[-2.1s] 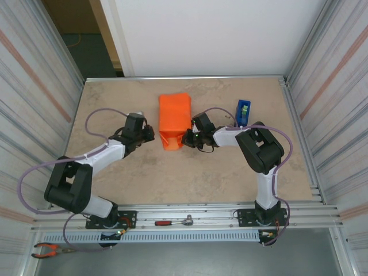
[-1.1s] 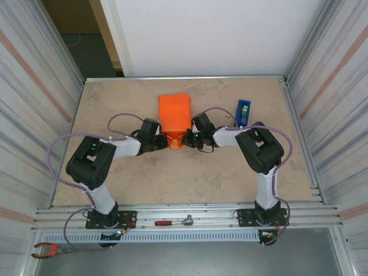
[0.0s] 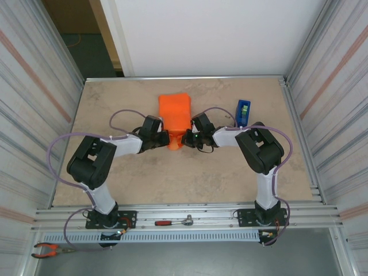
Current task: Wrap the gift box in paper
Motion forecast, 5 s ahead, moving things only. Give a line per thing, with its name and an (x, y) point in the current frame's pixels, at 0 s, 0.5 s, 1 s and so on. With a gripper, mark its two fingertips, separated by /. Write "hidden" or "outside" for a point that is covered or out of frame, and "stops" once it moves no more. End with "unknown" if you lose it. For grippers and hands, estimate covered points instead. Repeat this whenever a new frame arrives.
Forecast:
robot's left gripper: (168, 139)/(168, 139) (172, 141)/(172, 141) (172, 143)/(172, 143) (176, 147)/(177, 147) (174, 137)/(176, 137) (160, 125)/(166, 124) (160, 127)/(166, 126) (160, 131)/(166, 130) (159, 148)/(165, 147) (173, 163)/(177, 163) (178, 159)/(182, 159)
robot's right gripper: (182, 142)/(182, 142) (182, 142)/(182, 142) (182, 142)/(182, 142) (185, 142)/(185, 142) (192, 142)/(192, 142) (187, 147)/(193, 149) (185, 148)/(190, 150) (185, 149)/(187, 150) (184, 146)/(184, 146) (183, 139)/(183, 139) (179, 141)/(179, 141)

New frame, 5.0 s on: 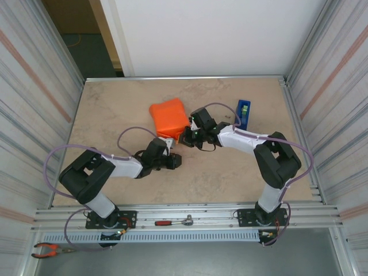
robot's left gripper: (178, 159)/(182, 159) (175, 154)/(177, 154) (173, 146)/(176, 146) (172, 143)/(175, 142) (164, 122)/(170, 121) (162, 118)/(173, 125) (169, 127)/(177, 140) (164, 126)/(172, 140) (165, 124)/(171, 134) (166, 124)/(169, 130) (164, 122)/(173, 135)
robot's right gripper: (179, 141)/(179, 141) (180, 143)/(180, 143) (190, 146)/(193, 147) (177, 151)/(177, 151) (177, 137)/(177, 137) (179, 134)/(179, 135) (180, 133)/(180, 133) (181, 133)/(181, 133) (181, 134)/(181, 134) (181, 135)/(182, 135) (179, 129)/(180, 130)

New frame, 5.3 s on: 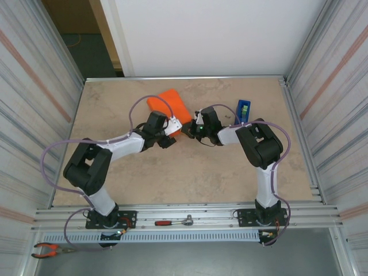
robot's left gripper: (164, 123)/(172, 138) (165, 120)/(173, 135) (166, 119)/(172, 129) (166, 119)/(172, 128) stops
robot's right gripper: (180, 130)/(180, 130) (180, 130)/(180, 130) (180, 128)/(180, 128) (205, 121)/(208, 124) (246, 111)/(249, 115) (244, 114)/(247, 118) (243, 114)/(245, 117) (243, 115)/(245, 118) stops

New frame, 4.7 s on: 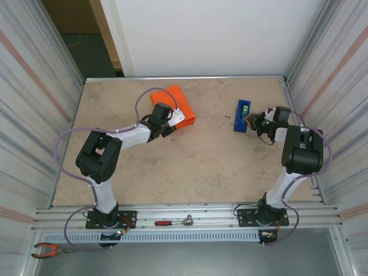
blue tape dispenser: (242, 116) (242, 116) (242, 116) (242, 116) (242, 116) (242, 116) (242, 116) (242, 115) (240, 114) (235, 111) (233, 110)
beige tabletop board: (183, 142) (183, 142) (183, 142) (183, 142) (183, 142) (183, 142) (183, 142) (182, 142) (181, 141) (176, 140) (174, 139)
robot's right gripper: (245, 118)/(245, 118) (245, 118)/(245, 118) (244, 124)/(244, 124) (244, 125)/(244, 125) (242, 131)/(242, 131) (240, 130)/(240, 130) (234, 130)/(234, 131) (225, 129)/(225, 130) (221, 119)/(222, 119) (214, 120)/(214, 120) (212, 124)/(212, 124)

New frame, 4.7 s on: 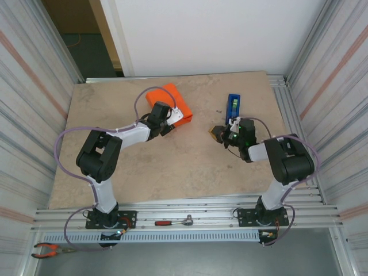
robot's right gripper: (209, 129)/(209, 130) (206, 121)/(206, 121) (187, 127)/(187, 127) (183, 125)/(183, 125) (180, 121)/(180, 121) (179, 121)/(179, 121) (177, 118)/(177, 118) (177, 118)/(178, 119) stops

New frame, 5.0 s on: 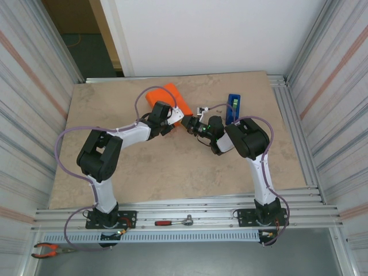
robot's left gripper: (166, 116)/(170, 124) (166, 116)/(171, 124) (166, 116)/(171, 124) (166, 116)/(171, 124) (166, 116)/(171, 124) (166, 116)/(171, 124) (166, 116)/(171, 124) (166, 116)/(171, 124) (166, 117)/(171, 125) (162, 116)/(168, 123) (159, 111)/(167, 118)
robot's right gripper: (179, 118)/(180, 120) (179, 118)/(180, 120) (180, 117)/(181, 120) (181, 116)/(182, 119) (183, 122)/(184, 123) (183, 123)/(183, 123) (179, 121)/(180, 121) (182, 125)/(183, 125) (185, 127)/(185, 127) (182, 132)/(182, 132) (180, 133)/(180, 133)

